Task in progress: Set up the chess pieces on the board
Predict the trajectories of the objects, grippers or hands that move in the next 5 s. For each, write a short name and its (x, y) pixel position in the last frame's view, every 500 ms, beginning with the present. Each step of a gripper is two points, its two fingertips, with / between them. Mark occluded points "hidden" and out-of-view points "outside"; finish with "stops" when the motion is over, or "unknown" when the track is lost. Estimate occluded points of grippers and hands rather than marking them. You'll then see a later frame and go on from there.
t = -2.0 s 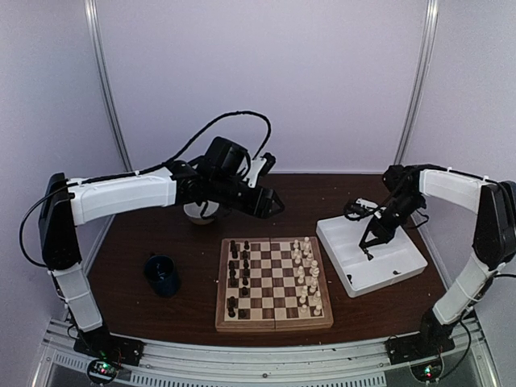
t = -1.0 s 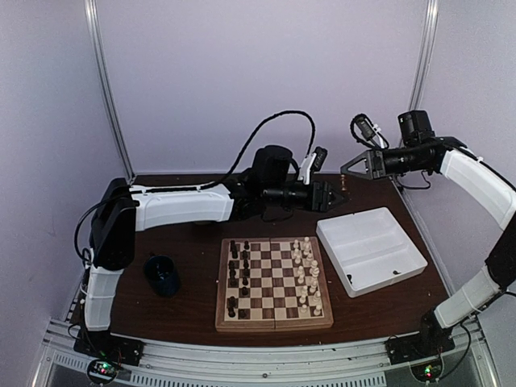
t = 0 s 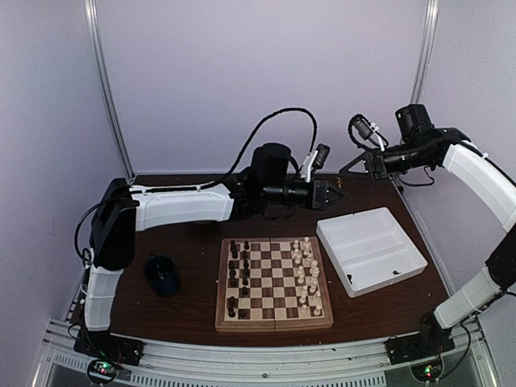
dark chess bishop: (339, 183) (337, 194) (336, 195) (335, 195) (334, 196) (320, 197) (275, 219) (236, 245) (229, 255) hidden hidden
robot's left gripper: (344, 197)/(347, 198) (339, 209)/(342, 210) (339, 209)/(341, 211) (339, 205)/(342, 206) (338, 207)/(341, 208) (322, 209)/(331, 215) (203, 201)/(220, 211) (166, 204)/(186, 213) (165, 209)/(185, 217) stops
robot's right gripper: (341, 173)/(343, 172) (341, 188)/(343, 186) (339, 195)/(341, 193) (334, 192)/(336, 191) (331, 193)/(333, 192) (327, 191)/(328, 190) (273, 203)/(274, 200) (224, 242)/(225, 239) (227, 252)/(229, 249) (228, 254)/(230, 251) (231, 259)/(232, 256)

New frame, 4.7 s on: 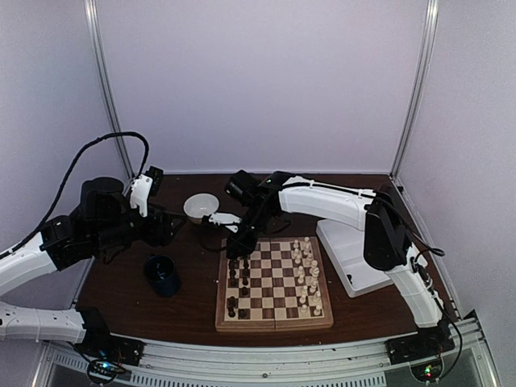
robot's left gripper: (166, 210)/(186, 218) (167, 212)/(186, 220) (167, 212)/(187, 221) (169, 214)/(188, 223) (170, 215)/(189, 225) (189, 199)/(208, 209) (231, 192)/(245, 200) (235, 189)/(249, 196) (235, 189)/(249, 196) (237, 188)/(251, 194) (242, 192)/(256, 198)
robot's right gripper: (230, 257)/(232, 254) (231, 261)/(232, 258) (231, 261)/(232, 258) (229, 263)/(232, 258) (229, 256)/(231, 250) (285, 216)/(288, 209) (360, 257)/(360, 252) (356, 273)/(352, 266) (351, 282)/(348, 277) (361, 274)/(360, 271) (366, 272)/(365, 264)

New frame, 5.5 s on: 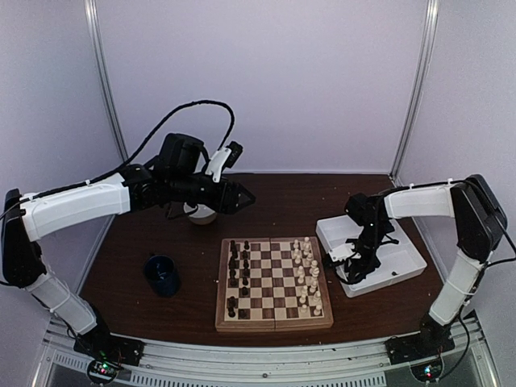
dark chess bishop: hidden (352, 277) (353, 276) (351, 276) (350, 276) (359, 259) (353, 234) (343, 225) (340, 224) (341, 274) (353, 320)
robot's left gripper: (241, 194)/(255, 200) (242, 193)/(256, 199) (244, 192)/(258, 198) (246, 194)/(260, 200) (248, 193)/(261, 199) (263, 206)/(276, 213) (311, 220)/(322, 224) (334, 225)/(342, 226) (339, 225)/(341, 225) (324, 228)/(325, 228) (296, 230)/(299, 232)
robot's right gripper: (352, 281)/(347, 271) (357, 279)/(354, 271) (360, 278)/(357, 271) (357, 279)/(355, 271) (356, 279)/(354, 273) (368, 264)/(368, 259) (360, 236)/(360, 231) (348, 234)/(348, 230) (345, 233)/(345, 229) (352, 237)/(352, 225) (360, 277)/(359, 266)

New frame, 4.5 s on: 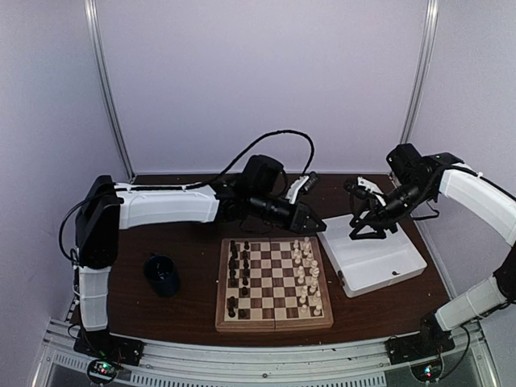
dark chess bishop: (341, 277) (354, 323) (381, 337) (381, 337) (381, 339) (381, 339) hidden hidden hidden hidden hidden
robot's left gripper: (324, 228)/(325, 228) (296, 230)/(299, 232) (280, 223)/(287, 227) (266, 235)/(275, 241) (258, 236)/(267, 242) (250, 236)/(259, 243) (236, 236)/(245, 243) (223, 236)/(233, 244) (224, 239)/(234, 247) (228, 243)/(237, 251) (237, 238)/(246, 246)
robot's right gripper: (352, 237)/(352, 225) (360, 277)/(359, 266) (382, 311)/(375, 298) (395, 329)/(384, 319) (390, 334)/(377, 326) (385, 339)/(372, 331) (386, 342)/(372, 335) (382, 339)/(372, 333) (370, 332)/(365, 326) (364, 330)/(360, 322) (357, 315)/(355, 309)

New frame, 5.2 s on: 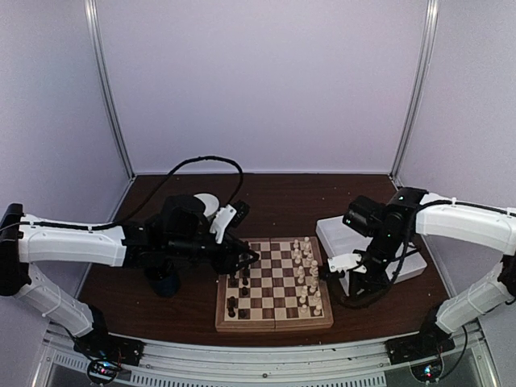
dark chess bishop: (345, 299) (323, 267) (313, 252) (313, 252) (305, 265) (294, 281) (289, 277) (289, 277) (289, 277) (289, 278) (284, 282)
white chess pawn: (302, 298) (302, 298) (302, 298) (302, 298) (302, 299) (300, 304) (297, 309) stops
robot's left gripper: (250, 249)/(258, 258) (292, 244)/(301, 251) (308, 242)/(315, 247) (309, 241)/(316, 246) (306, 237)/(314, 243) (306, 241)/(312, 245) (274, 243)/(283, 249) (273, 259)/(278, 268) (282, 270)/(284, 279) (287, 275)/(288, 281) (276, 282)/(276, 284)
robot's right gripper: (353, 300)/(351, 294) (321, 260)/(321, 255) (319, 255)/(319, 251) (319, 254)/(320, 250) (317, 249)/(317, 245) (314, 245)/(315, 241) (320, 254)/(320, 247) (326, 261)/(326, 252) (336, 255)/(336, 244) (334, 256)/(334, 245) (331, 257)/(331, 247)

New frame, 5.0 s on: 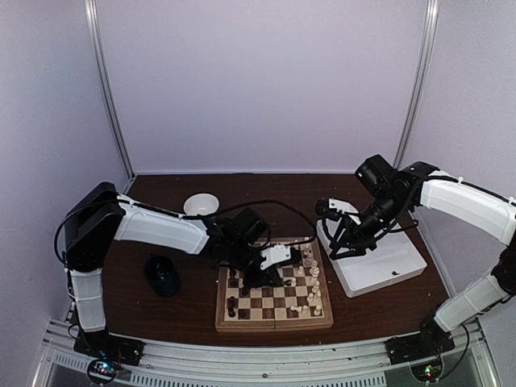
dark chess bishop: (285, 283) (284, 269) (293, 253) (295, 244) (295, 239) (293, 235) (293, 233) hidden hidden hidden hidden
white chess pawn: (293, 282) (284, 281) (276, 281) stops
robot's left gripper: (279, 282)/(279, 285) (275, 269)/(276, 271) (286, 255)/(287, 257) (292, 242)/(293, 244) (291, 241)/(293, 244) (289, 235)/(294, 240) (293, 233)/(295, 235) (283, 222)/(284, 224) (220, 265)/(222, 268) (224, 280)/(225, 284) (228, 284)/(229, 287)
robot's right gripper: (332, 257)/(332, 247) (320, 253)/(320, 245) (306, 250)/(307, 244) (300, 246)/(300, 244) (299, 241)/(299, 241) (297, 233)/(297, 234) (297, 232)/(297, 233) (318, 227)/(317, 226) (335, 236)/(337, 228) (337, 241)/(339, 231) (337, 240)/(339, 230)

